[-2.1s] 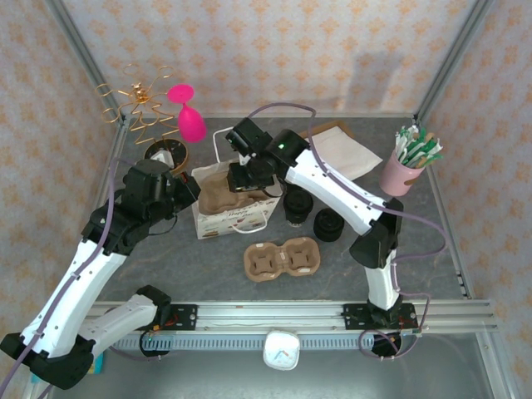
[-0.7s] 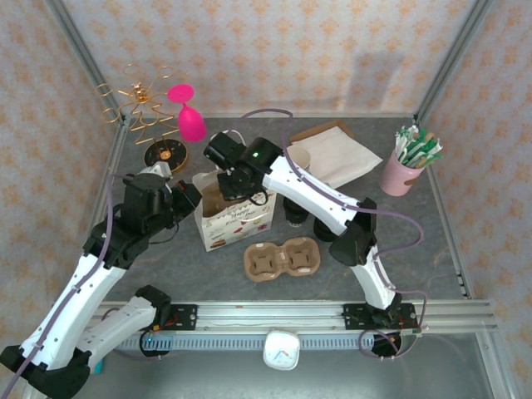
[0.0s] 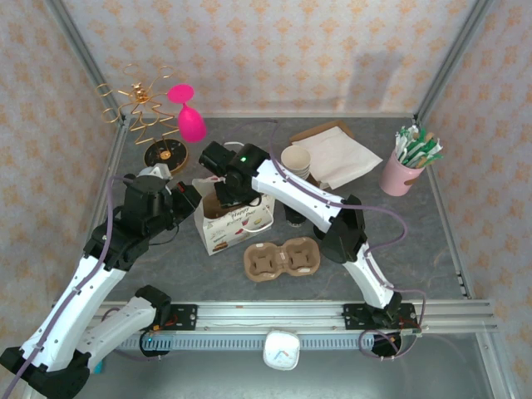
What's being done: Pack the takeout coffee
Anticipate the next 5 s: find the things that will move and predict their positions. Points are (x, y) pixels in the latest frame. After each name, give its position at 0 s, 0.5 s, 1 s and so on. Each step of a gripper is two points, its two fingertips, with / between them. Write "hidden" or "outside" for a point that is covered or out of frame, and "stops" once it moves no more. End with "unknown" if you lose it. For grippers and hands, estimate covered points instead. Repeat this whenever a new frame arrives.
white printed paper bag: (234, 212) (234, 212) (234, 212) (236, 205) (234, 182) (234, 179) (230, 182) (225, 182) stops
brown pulp cup carrier: (233, 205) (233, 207) (233, 207) (236, 202) (237, 184) (235, 183) (231, 190) hidden hidden hidden hidden
robot's left gripper: (198, 192)/(198, 192) (196, 192)/(197, 192) (194, 194)/(194, 193) (190, 189)/(190, 189) (188, 174)/(189, 174) (192, 157)/(192, 157) (186, 164)/(187, 164) (183, 170)/(186, 167) (166, 172)/(182, 160) (200, 188)/(217, 183) (237, 249)/(258, 252)
robot's right gripper: (228, 204)/(238, 201) (227, 206)/(243, 202) (222, 204)/(246, 199) (219, 191)/(250, 185) (222, 169)/(255, 168) (220, 163)/(252, 165) (215, 174)/(247, 173) (226, 155)/(257, 156) (248, 155)/(280, 156) (271, 167)/(302, 170) (280, 162)/(311, 165)

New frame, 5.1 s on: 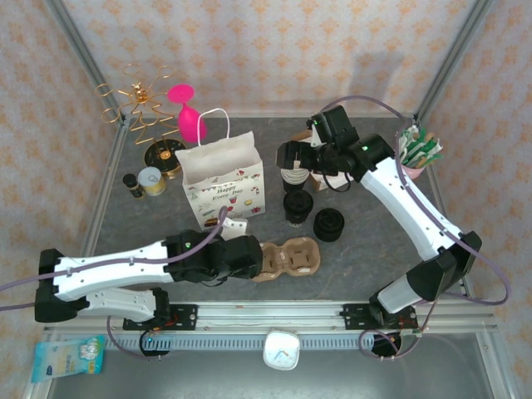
brown pulp cup carrier: (282, 259) (282, 259) (259, 261) (250, 259) (250, 259) (231, 264) (211, 265) (204, 263) (204, 263) (167, 269) (141, 269)
robot's left gripper: (234, 257)/(256, 259) (232, 257)/(254, 254) (204, 262)/(226, 255) (226, 242)/(247, 236) (280, 248)/(302, 247) (252, 253)/(276, 249) (202, 249)/(223, 236) (182, 242)/(200, 228) (249, 253)/(268, 248) (237, 259)/(254, 254) (184, 241)/(197, 231)
robot's right gripper: (282, 160)/(312, 164) (280, 158)/(310, 161) (280, 157)/(310, 160) (284, 156)/(313, 160) (314, 153)/(342, 162) (312, 153)/(339, 162) (311, 151)/(338, 160) (311, 151)/(338, 160) (311, 151)/(338, 160) (309, 152)/(336, 161) (301, 162)/(330, 168)

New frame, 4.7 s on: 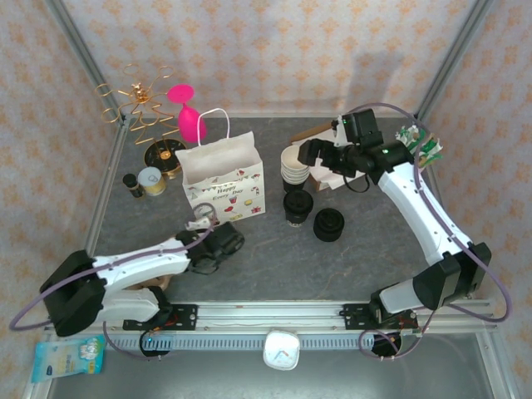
black lidded coffee cup: (298, 208) (298, 208) (298, 208) (298, 208) (298, 208) (298, 208) (298, 208) (298, 208) (298, 208) (299, 200) (300, 192)
robot's left gripper: (211, 253)/(226, 245) (173, 238)/(186, 227) (163, 211)/(177, 199) (148, 201)/(162, 188) (146, 194)/(161, 181) (147, 194)/(162, 181) (148, 194)/(163, 181) (148, 194)/(163, 181) (148, 190)/(163, 177) (144, 182)/(160, 168) (144, 176)/(160, 163)
robot's right gripper: (303, 156)/(330, 164) (304, 167)/(333, 173) (299, 191)/(330, 193) (286, 197)/(317, 196) (285, 200)/(311, 198) (288, 199)/(311, 198) (288, 200)/(311, 199) (286, 200)/(310, 199) (288, 199)/(309, 198) (292, 197)/(312, 196) (292, 192)/(312, 191)

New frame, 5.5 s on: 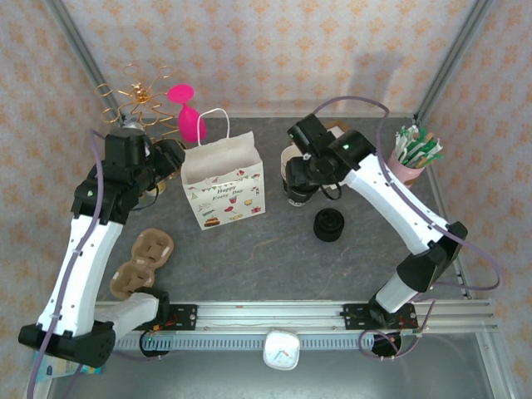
white printed paper bag: (223, 180) (223, 180) (223, 180) (228, 184) (244, 200) (246, 205) (244, 204) (246, 204) stops
black lidded coffee cup: (302, 184) (299, 175) (297, 165) (291, 151) (280, 150) (270, 159) (269, 168) (269, 168) (268, 174) (269, 180) (272, 187)
robot's left gripper: (157, 163)/(176, 150) (174, 172)/(193, 164) (182, 176)/(188, 175) (194, 184)/(194, 184) (208, 192)/(208, 192) (209, 191)/(209, 191) (208, 188)/(208, 188) (208, 188)/(208, 188) (209, 188)/(209, 188) (210, 183)/(211, 183) (213, 183)/(213, 183)
robot's right gripper: (295, 177)/(316, 175) (294, 163)/(315, 162) (293, 154)/(315, 153) (290, 143)/(312, 143) (280, 141)/(300, 141) (271, 149)/(291, 148) (269, 159)/(289, 158) (270, 157)/(290, 157) (262, 168)/(282, 166) (267, 173)/(287, 171) (264, 178)/(285, 176)

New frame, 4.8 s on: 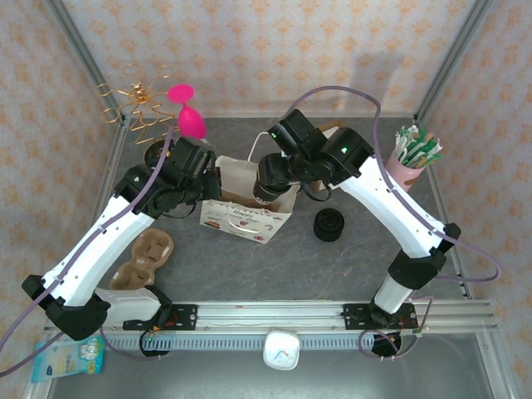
white printed paper bag: (249, 199) (248, 205) (248, 204) (250, 204) (251, 205) (252, 205) (252, 206) stops
black lidded coffee cup: (271, 183) (274, 194) (270, 192) (264, 191) (259, 190) (261, 190) (264, 193) (267, 197) (270, 200) (270, 204) (270, 205)
robot's left gripper: (213, 182)/(213, 182) (211, 194)/(212, 194) (214, 193)/(214, 193) (217, 192)/(218, 192) (217, 193)/(217, 193) (217, 194)/(217, 194) (215, 198)/(216, 197) (214, 201)/(214, 201) (215, 200)/(215, 200) (211, 198)/(219, 194) (212, 197)/(220, 193)
robot's right gripper: (267, 174)/(287, 172) (267, 187)/(287, 184) (262, 183)/(283, 181) (254, 182)/(275, 180) (249, 183)/(269, 181) (253, 178)/(273, 177) (260, 190)/(279, 187) (266, 193)/(285, 190) (266, 196)/(285, 194) (267, 199)/(286, 196) (266, 204)/(285, 201)

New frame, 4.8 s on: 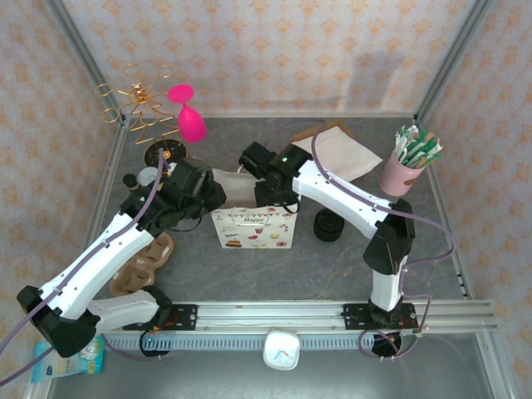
black lidded coffee cup: (270, 205) (270, 205) (270, 209) (270, 211) (270, 212) (270, 213) stops
robot's right gripper: (266, 203)/(285, 199) (265, 203)/(283, 199) (265, 208)/(283, 204) (266, 209)/(284, 206) (262, 206)/(285, 202) (263, 209)/(285, 205) (261, 209)/(285, 204) (258, 204)/(287, 199) (256, 199)/(288, 193) (253, 189)/(287, 184) (251, 180)/(285, 175)

